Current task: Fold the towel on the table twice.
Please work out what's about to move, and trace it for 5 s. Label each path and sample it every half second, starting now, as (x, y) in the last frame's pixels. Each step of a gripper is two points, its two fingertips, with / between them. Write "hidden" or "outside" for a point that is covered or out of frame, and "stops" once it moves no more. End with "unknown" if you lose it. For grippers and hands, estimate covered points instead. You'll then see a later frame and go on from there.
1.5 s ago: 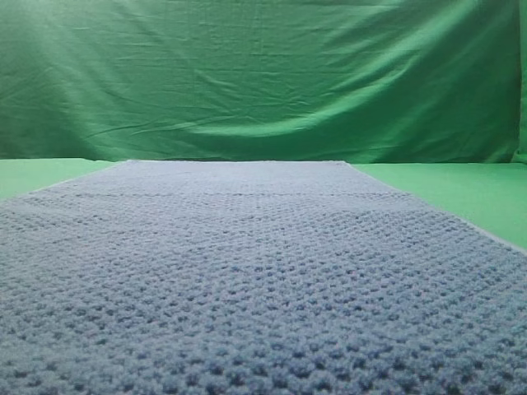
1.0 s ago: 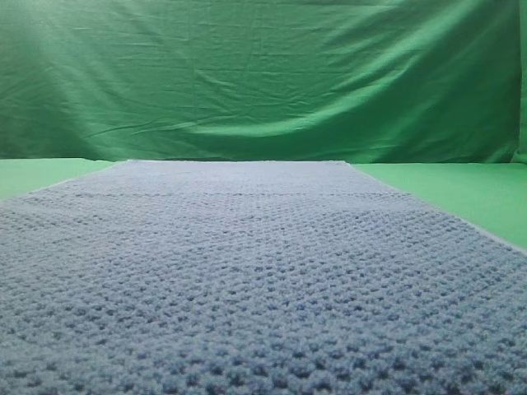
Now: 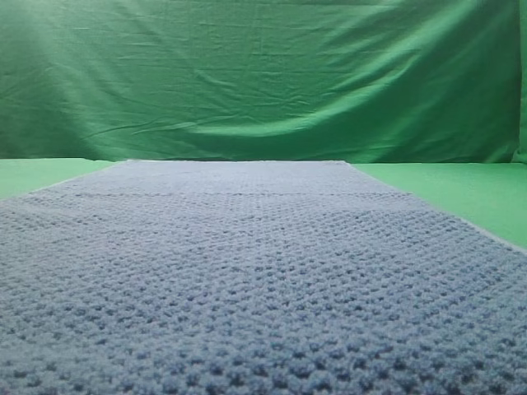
left gripper: outside outside outside outside outside outside (10, 129)/(32, 127) (8, 158)/(79, 158) (0, 186)/(77, 191) (7, 194)/(69, 198) (36, 192)/(57, 198)
right gripper: outside outside outside outside outside (471, 30)/(482, 31) (399, 142)/(419, 143) (352, 183)/(428, 182) (346, 196)/(427, 194) (348, 197)/(411, 195) (361, 196)/(380, 191)

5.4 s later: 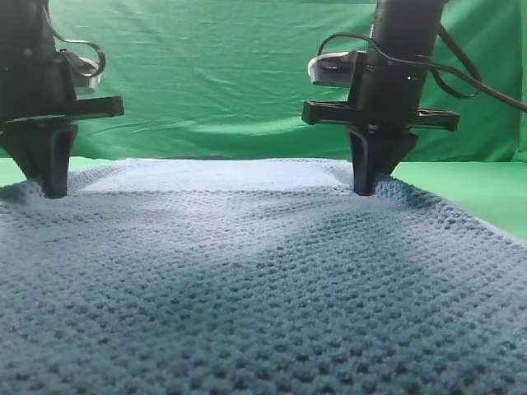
blue textured towel: (257, 284) (245, 164) (239, 92) (242, 89) (241, 97) (255, 105) (263, 134) (269, 133) (261, 160) (257, 180) (252, 192)
left gripper: (43, 191)/(55, 197) outside outside outside outside outside outside outside (45, 83)/(62, 85) (62, 130)/(76, 131) (59, 138)/(84, 137)
right gripper: (363, 194)/(376, 190) outside outside outside outside outside outside (468, 25)/(483, 24) (427, 90)/(441, 86) (394, 133)/(407, 129) (376, 143)/(401, 138)

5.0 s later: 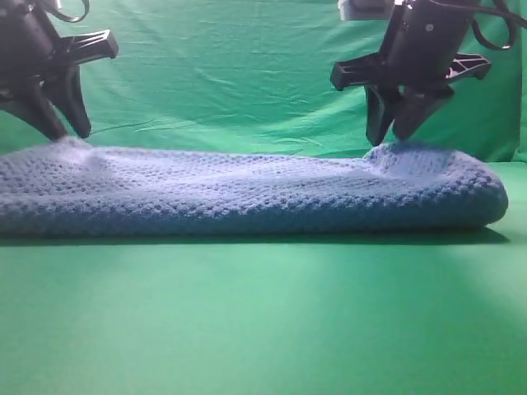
left gripper: (58, 138)/(85, 137) (4, 8)/(33, 11) outside outside outside outside outside outside outside outside outside

